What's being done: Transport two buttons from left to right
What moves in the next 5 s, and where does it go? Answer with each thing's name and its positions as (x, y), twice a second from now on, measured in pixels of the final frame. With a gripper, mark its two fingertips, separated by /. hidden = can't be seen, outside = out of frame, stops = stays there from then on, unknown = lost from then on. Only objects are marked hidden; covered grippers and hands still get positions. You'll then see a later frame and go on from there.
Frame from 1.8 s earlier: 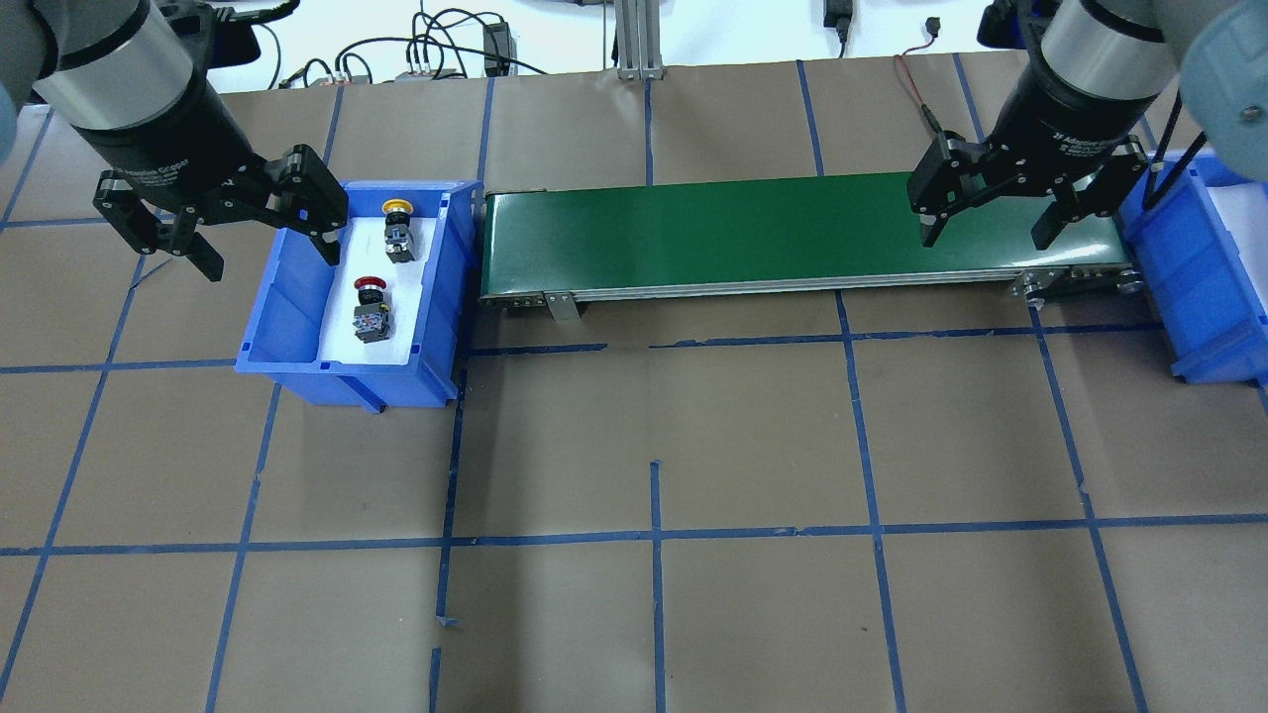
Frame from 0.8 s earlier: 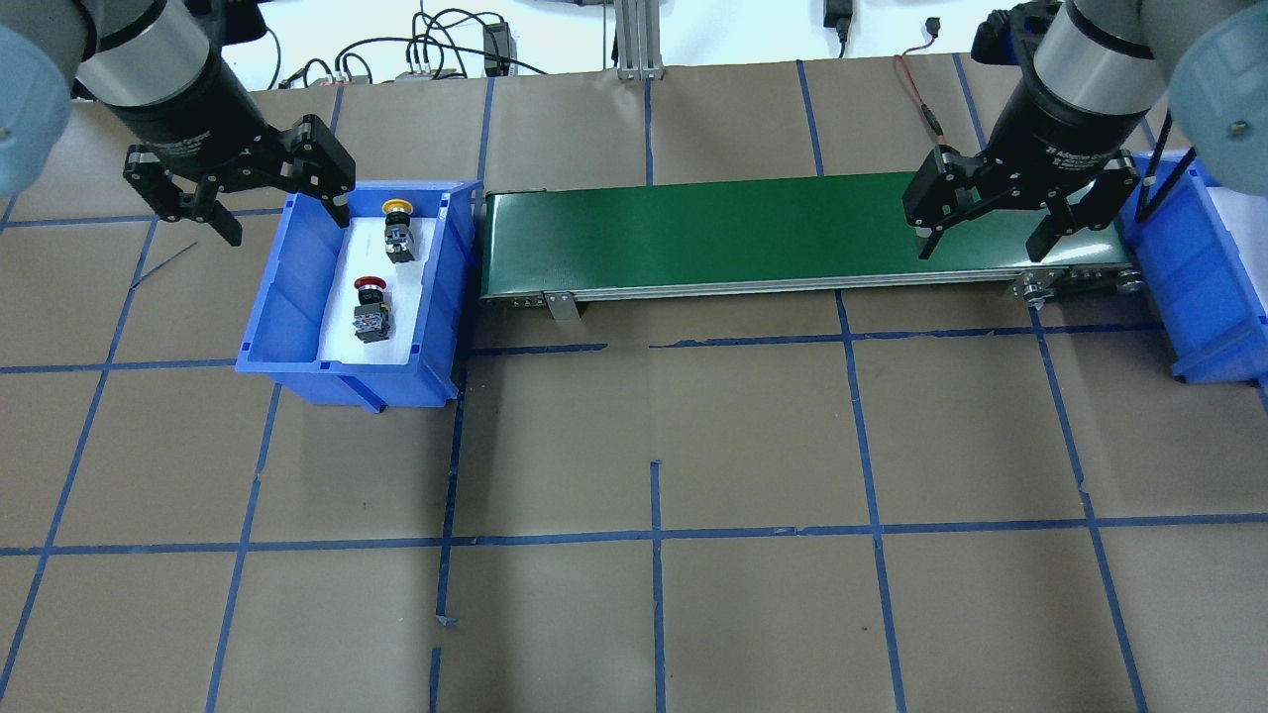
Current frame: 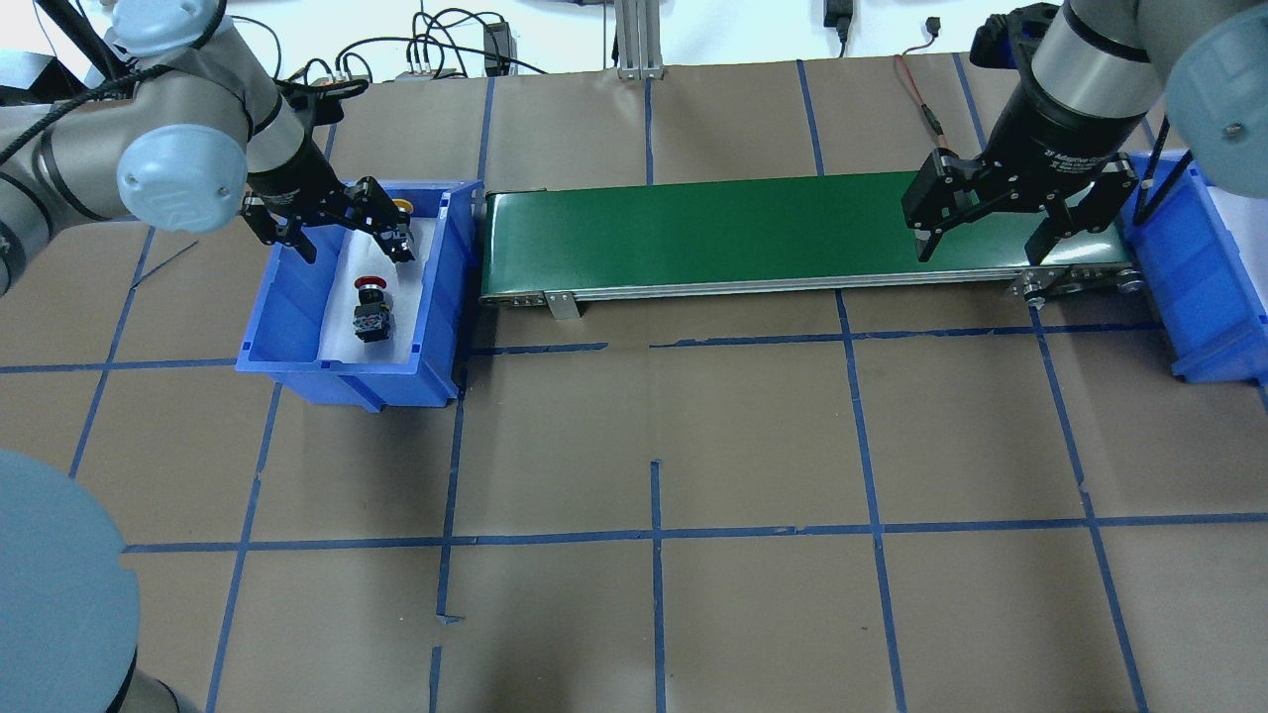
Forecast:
red push button: (371, 309) (372, 310) (374, 309) (395, 278) (417, 248) (439, 218) (497, 215) (541, 220) (558, 234) (570, 234) (582, 234)
robot's left gripper: (313, 256)/(384, 248) (333, 306)/(399, 298) (351, 328)/(404, 322) (353, 308)/(383, 304) (328, 269)/(361, 264) (425, 241)/(460, 233) (506, 238)/(538, 232) (526, 234)/(556, 229) (528, 245)/(574, 237) (496, 219)/(566, 206) (376, 196)/(450, 179)

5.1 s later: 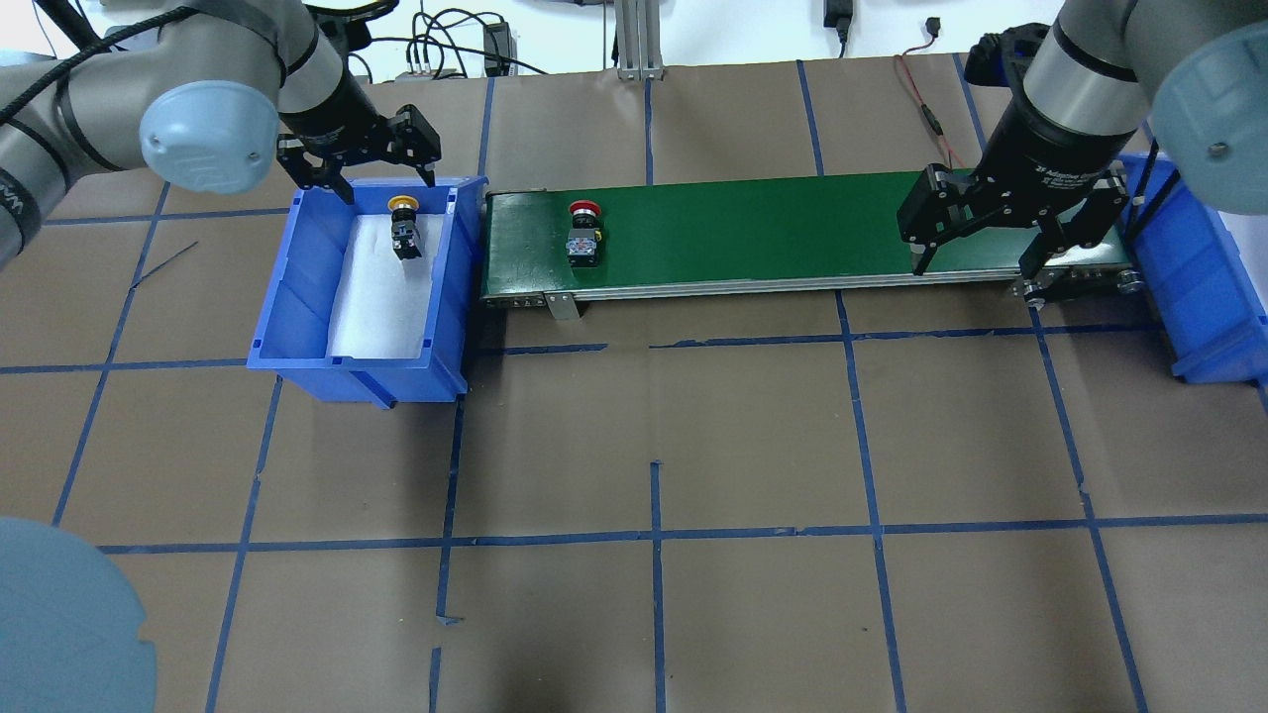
red push button: (584, 234) (595, 232) (607, 232) (616, 232) (630, 230) (640, 230) (652, 230) (664, 230) (675, 228) (685, 228) (695, 228)
yellow push button: (406, 226) (406, 226) (406, 226) (406, 226) (406, 226) (406, 226) (405, 226) (398, 225) (372, 212) (389, 206) (425, 203)
robot's left gripper: (350, 193)/(424, 177) (318, 204)/(389, 190) (337, 216)/(403, 201) (351, 224)/(415, 209) (358, 232)/(420, 216) (365, 241)/(425, 226) (373, 244)/(423, 232) (387, 243)/(410, 238) (365, 226)/(388, 222) (332, 216)/(359, 211) (399, 218)/(428, 212)

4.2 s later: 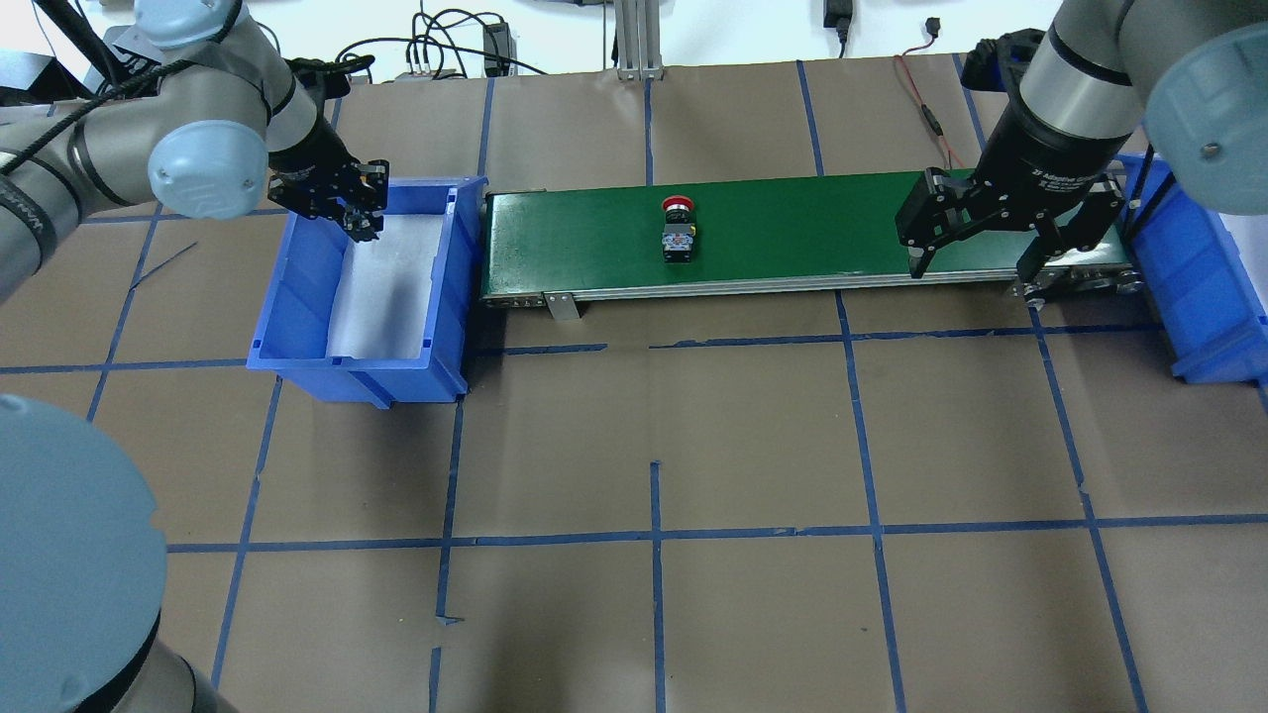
red push button: (678, 228) (688, 228) (698, 228) (709, 227) (721, 226) (733, 226) (743, 225) (756, 224) (767, 224) (779, 224) (789, 223)
yellow push button: (365, 208) (400, 205) (436, 202) (488, 205) (516, 212) (527, 218) (533, 226) (544, 240) (554, 241) (565, 242) (575, 241)
robot's left gripper: (350, 223)/(375, 220) (342, 214)/(370, 208) (422, 220)/(450, 214) (491, 226)/(518, 222) (508, 226)/(533, 223) (513, 233)/(538, 230) (516, 248)/(539, 245) (516, 250)/(550, 246) (454, 221)/(528, 215) (285, 254)/(373, 241) (255, 267)/(358, 253)
robot's right gripper: (917, 271)/(1017, 276) (917, 271)/(1017, 275) (916, 270)/(1016, 275) (917, 270)/(1018, 275) (918, 268)/(1019, 272) (917, 270)/(1018, 275) (916, 270)/(1016, 274) (908, 240)/(1004, 244) (865, 217)/(953, 219) (820, 217)/(898, 223) (811, 220)/(885, 231)

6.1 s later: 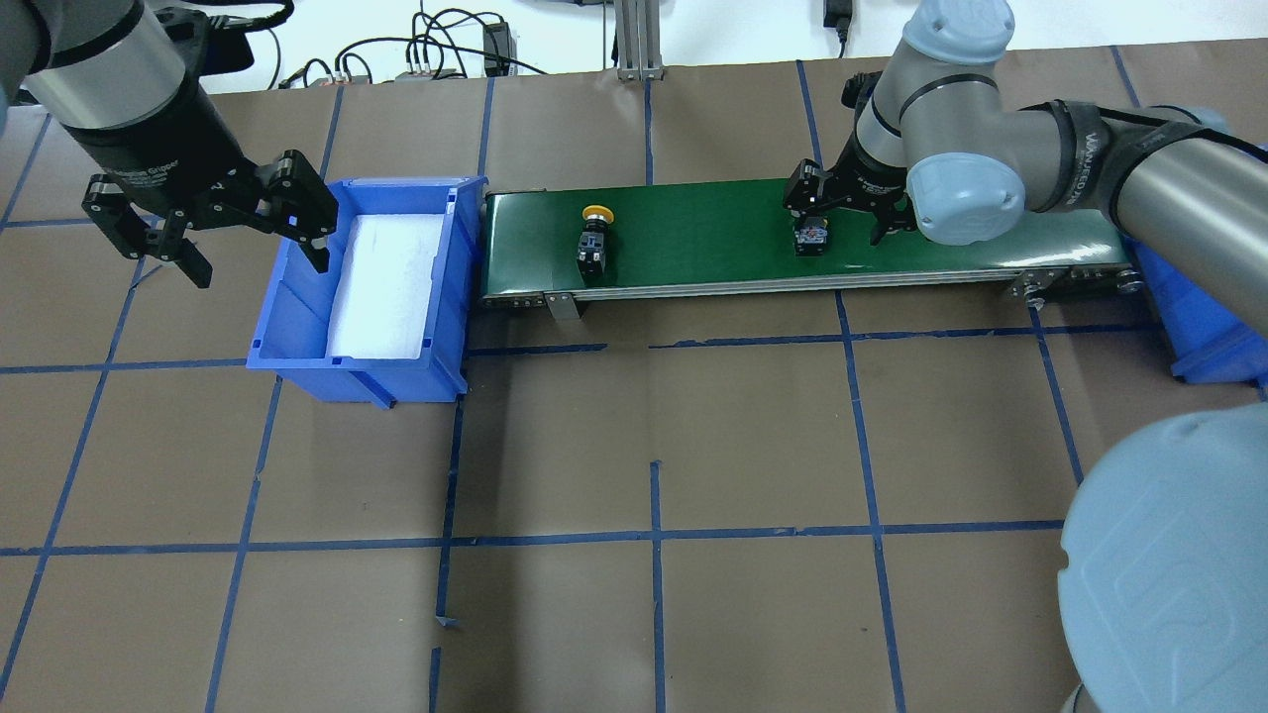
red push button: (810, 222) (823, 222) (840, 219) (889, 207) (1051, 176) (1175, 149) (1255, 132) (1266, 160) (1265, 193) (1264, 227) (1260, 266)
yellow push button: (594, 240) (605, 239) (620, 238) (630, 237) (641, 236) (649, 236) (662, 236) (673, 234) (682, 234) (690, 234) (702, 234)
robot's left gripper: (211, 275)/(319, 261) (216, 276)/(323, 262) (218, 278)/(326, 265) (230, 257)/(339, 246) (224, 217)/(335, 211) (227, 209)/(339, 198) (220, 204)/(332, 191) (209, 194)/(321, 179) (199, 191)/(309, 175) (208, 201)/(317, 186) (195, 205)/(309, 189)
robot's right gripper: (797, 225)/(866, 240) (796, 230)/(865, 244) (812, 239)/(856, 247) (849, 226)/(884, 231) (995, 203)/(1034, 205) (1203, 173)/(1244, 169) outside outside outside outside (1264, 297)/outside

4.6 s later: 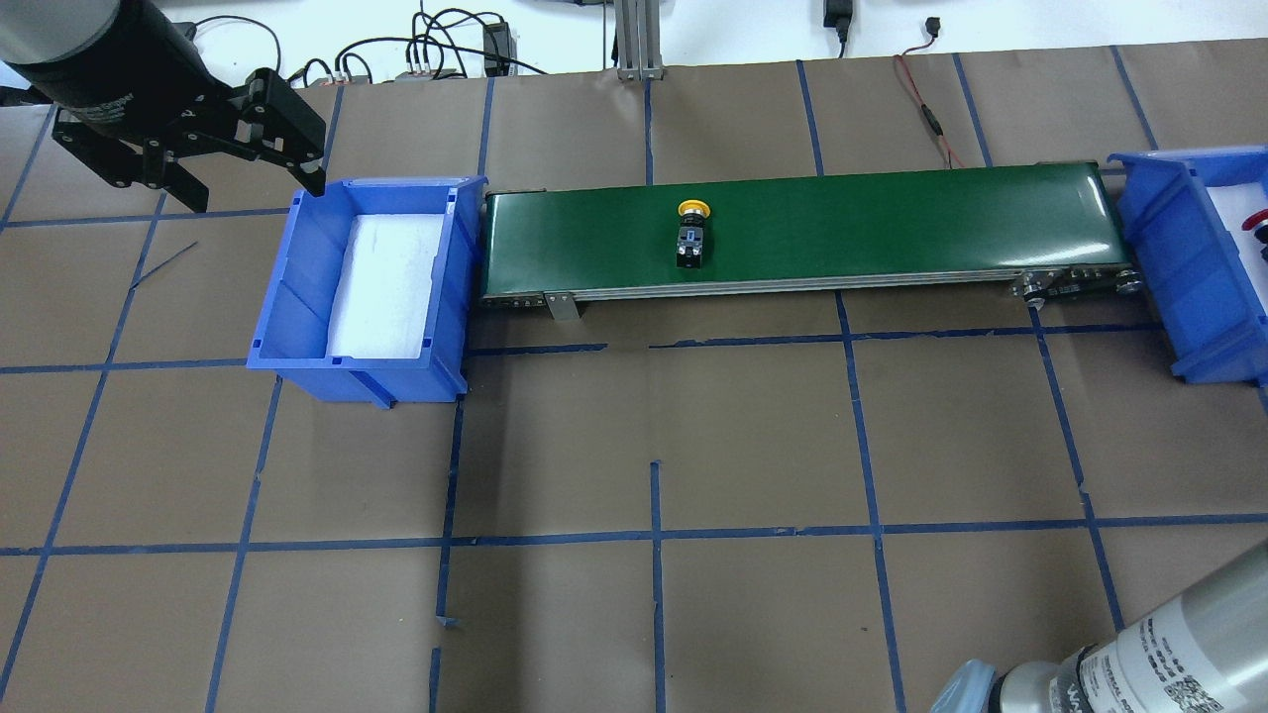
red push button: (1264, 232) (1260, 266) stops
yellow push button: (691, 234) (704, 233) (720, 232) (732, 231) (742, 230) (754, 230) (765, 230) (775, 229) (784, 228) (795, 228) (810, 227)
robot's left gripper: (209, 201)/(318, 186) (194, 206)/(308, 191) (175, 216)/(292, 206) (207, 228)/(320, 223) (223, 238)/(335, 232) (229, 240)/(340, 234) stops
robot's right gripper: (1266, 288)/outside (1263, 297)/outside (1258, 290)/outside outside outside (1182, 189)/outside (1000, 161)/(1099, 158) (906, 171)/(1003, 173) (894, 167)/(989, 168) (858, 171)/(943, 174) (837, 184)/(914, 187)

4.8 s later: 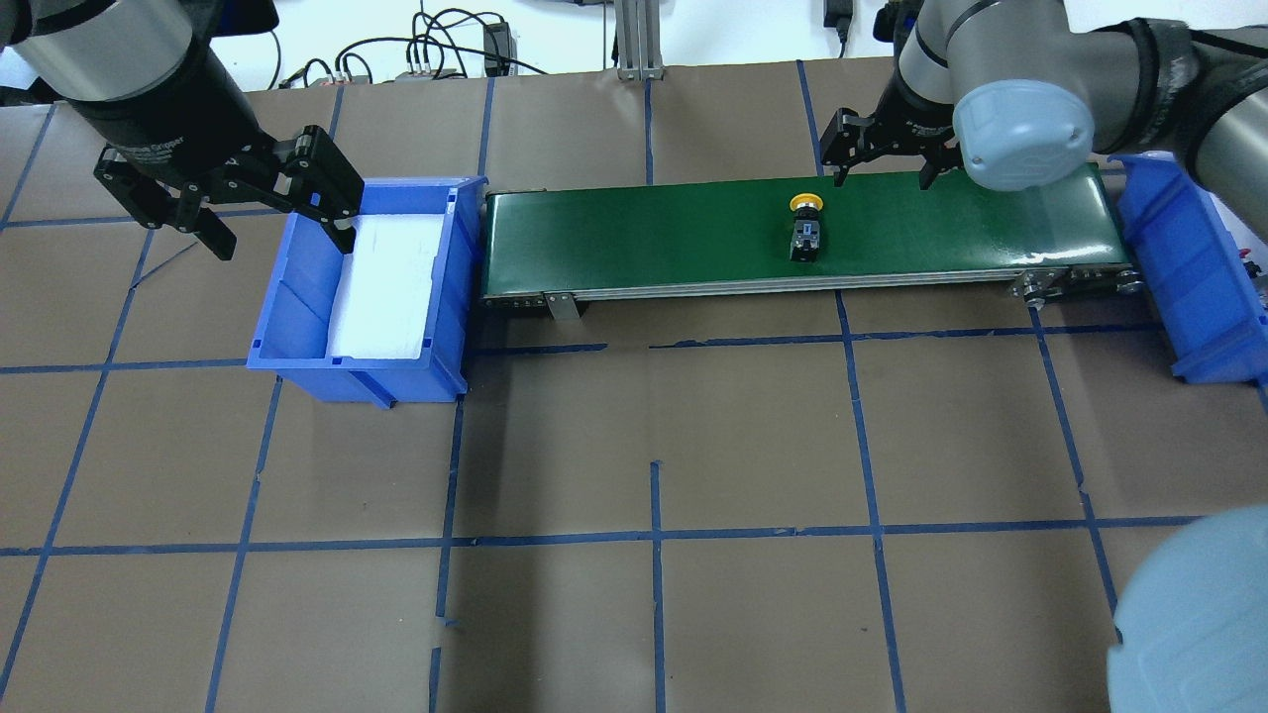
yellow push button: (806, 228) (817, 226) (829, 226) (840, 226) (851, 224) (863, 221) (943, 197) (1175, 154) (1233, 147) (1258, 155) (1240, 184)
robot's right gripper: (842, 178)/(921, 182) (831, 194)/(905, 197) (828, 201)/(900, 204) (823, 203)/(894, 207) (822, 217)/(889, 222) (849, 226)/(878, 228) (942, 196)/(971, 198) (1171, 155)/(1204, 153) outside (1260, 172)/outside (1236, 187)/(1262, 185)

